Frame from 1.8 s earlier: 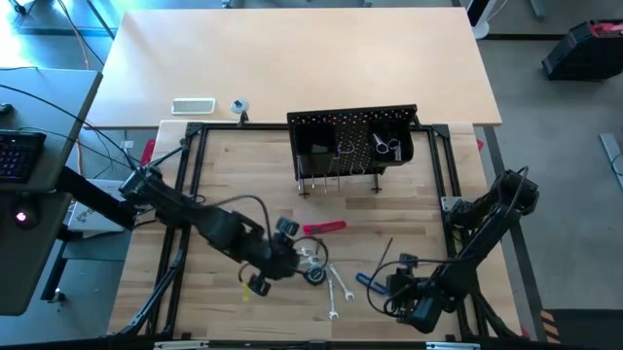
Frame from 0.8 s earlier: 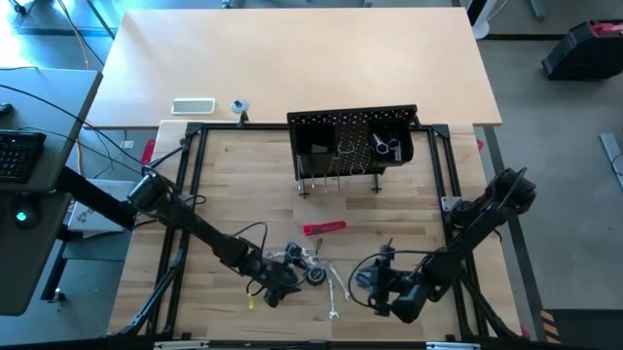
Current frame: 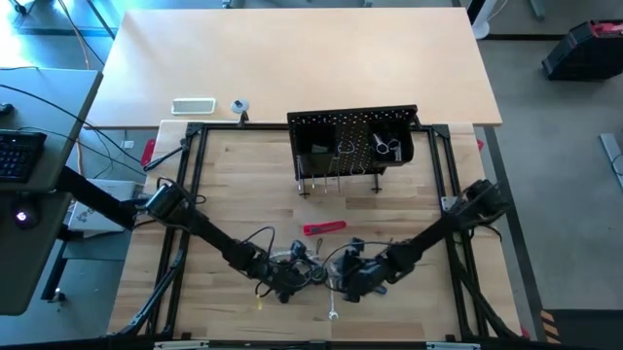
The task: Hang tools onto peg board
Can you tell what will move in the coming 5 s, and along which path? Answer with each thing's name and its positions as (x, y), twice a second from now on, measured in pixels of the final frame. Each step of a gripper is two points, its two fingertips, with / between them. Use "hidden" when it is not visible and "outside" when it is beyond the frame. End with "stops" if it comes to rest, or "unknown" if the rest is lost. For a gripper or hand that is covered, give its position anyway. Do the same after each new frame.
round tape measure with strap: (317, 274) (314, 272) (310, 265) (306, 257) (303, 249) (303, 240) (300, 229) (294, 219) (291, 213) (293, 217) (291, 226)
silver wrench: (297, 261) (296, 259) (294, 254) (292, 249) stops
robot's left gripper: (317, 263)/(311, 280) (319, 260)/(313, 277) (319, 251)/(316, 265) (315, 251)/(313, 258) (315, 247)/(314, 255) (315, 240)/(314, 248) (311, 231)/(311, 239) (302, 218)/(302, 227) (300, 214)/(301, 223) (304, 222)/(305, 231) (300, 237)/(300, 244)
robot's right gripper: (332, 276)/(333, 265) (320, 275)/(320, 268) (311, 275)/(311, 273) (319, 287)/(319, 286) (329, 276)/(329, 274) (333, 278)/(334, 272) (339, 267)/(342, 260) (330, 267)/(332, 260) (324, 243)/(325, 236) (306, 235)/(305, 229) (303, 221)/(302, 217)

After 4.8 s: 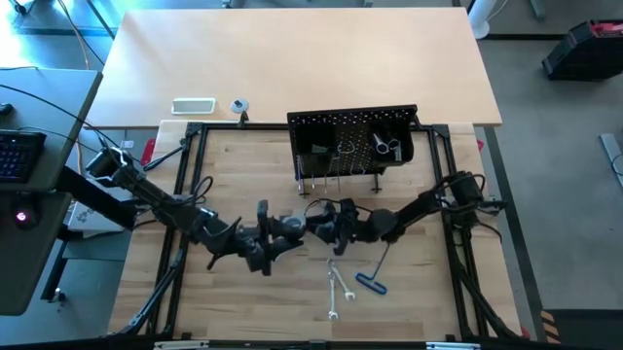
round tape measure with strap: (292, 226) (288, 227) (286, 228) (285, 230) (287, 233) (290, 234) (288, 233) (286, 233) (301, 232) (327, 229) (361, 210)
robot's left gripper: (303, 235)/(303, 243) (298, 240)/(297, 247) (297, 237)/(297, 243) (296, 241)/(296, 247) (299, 242)/(298, 247) (302, 246)/(301, 251) (301, 243)/(300, 248) (299, 240)/(297, 247) (294, 239)/(292, 248) (291, 231)/(290, 243) (293, 226)/(292, 239)
robot's right gripper: (304, 223)/(303, 219) (301, 220)/(299, 216) (300, 227)/(298, 222) (301, 219)/(298, 213) (297, 216)/(294, 210) (291, 217)/(290, 213) (289, 220)/(289, 220) (288, 223)/(288, 223) (292, 225)/(292, 225) (325, 221)/(325, 221) (359, 195)/(359, 195)

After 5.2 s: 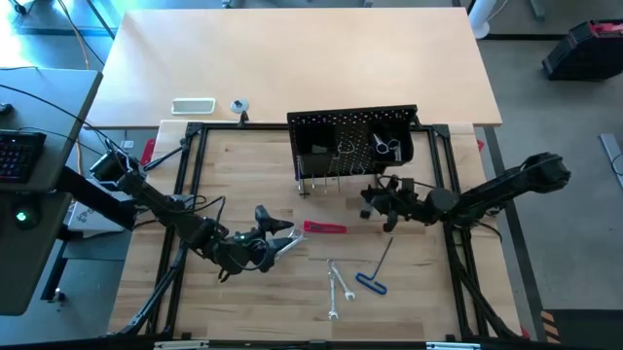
round tape measure with strap: (366, 211) (373, 203) (386, 194) (380, 194) (375, 194) (378, 195) (364, 207) (372, 201) (386, 190) stops
robot's right gripper: (361, 192)/(361, 192) (372, 185)/(372, 185) (389, 177)/(389, 177) (388, 170)/(388, 170) (375, 181)/(375, 181) (381, 178)/(381, 178) (359, 196)/(359, 196) (376, 177)/(376, 177) (388, 171)/(388, 171) (395, 166)/(395, 166) (397, 164)/(397, 164)

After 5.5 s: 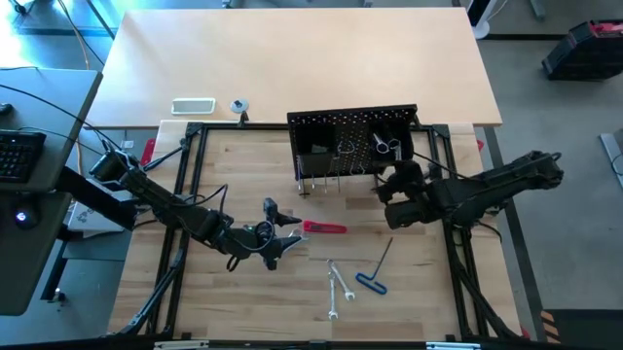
round tape measure with strap: (385, 191) (383, 187) (381, 184) (380, 181) (380, 178) (377, 176) (371, 176) (379, 175) (375, 176) (379, 175) (386, 175)
robot's left gripper: (302, 221)/(301, 237) (300, 221)/(298, 237) (299, 221)/(298, 237) (299, 221)/(298, 237) (298, 221)/(297, 236) (297, 221)/(296, 236) (296, 221)/(295, 236) (287, 227)/(286, 243) (286, 248)/(286, 263) (290, 249)/(290, 262) (286, 237)/(287, 248)
robot's right gripper: (394, 164)/(394, 164) (391, 161)/(391, 161) (391, 159)/(393, 158) (387, 160)/(395, 158) (385, 165)/(398, 159) (388, 169)/(401, 164) (390, 179)/(402, 173) (386, 216)/(395, 207) (377, 258)/(383, 245) (374, 267)/(380, 255) (372, 266)/(378, 254)

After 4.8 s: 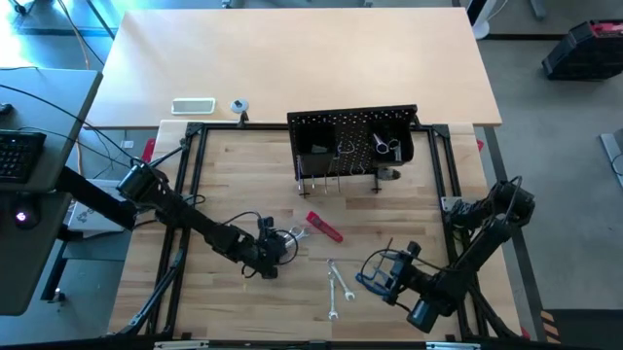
round tape measure with strap: (388, 174) (383, 177) (384, 176) (377, 177) (375, 177) (377, 176) (380, 176) (386, 176) (379, 176) stops
silver wrench: (283, 241) (283, 241) (283, 240) (290, 240) (298, 242) (303, 245) (307, 247) (313, 262) (316, 266) (319, 265) (321, 264)
robot's left gripper: (286, 240)/(287, 251) (288, 236)/(289, 249) (283, 230)/(288, 246) (283, 237)/(284, 244) (292, 247)/(292, 248) (295, 245)/(294, 247) (302, 246)/(301, 248) (307, 254)/(306, 255) (307, 260)/(305, 262) (311, 263)/(309, 264) (317, 259)/(316, 259)
robot's right gripper: (373, 267)/(379, 254) (372, 267)/(378, 255) (372, 267)/(378, 255) (371, 267)/(377, 254) (363, 267)/(369, 255) (352, 266)/(357, 253) (350, 269)/(355, 256) (341, 284)/(345, 271) (326, 285)/(328, 272) (319, 276)/(322, 264) (318, 274)/(320, 265)

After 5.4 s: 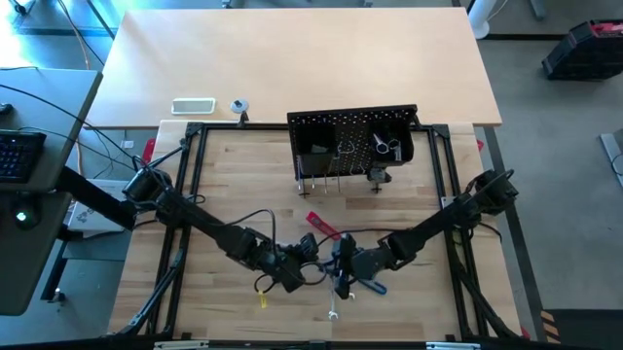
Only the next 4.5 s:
silver wrench: (323, 262) (329, 260) (348, 249) (372, 223) (390, 197) (391, 209) (398, 205) (408, 200) (398, 200) (386, 197)
robot's left gripper: (316, 259)/(315, 260) (317, 256)/(314, 259) (309, 237)/(303, 246) (288, 222)/(285, 234) (281, 224)/(280, 237) (283, 224)/(281, 237) (283, 218)/(283, 231) (285, 213)/(285, 227) stops
robot's right gripper: (318, 269)/(319, 268) (325, 264)/(325, 264) (345, 251)/(345, 250) (372, 223)/(372, 223) (389, 199)/(390, 198) (391, 210)/(391, 210) (397, 205)/(397, 204) (406, 201)/(406, 201) (392, 200)/(392, 200) (380, 200)/(380, 199)

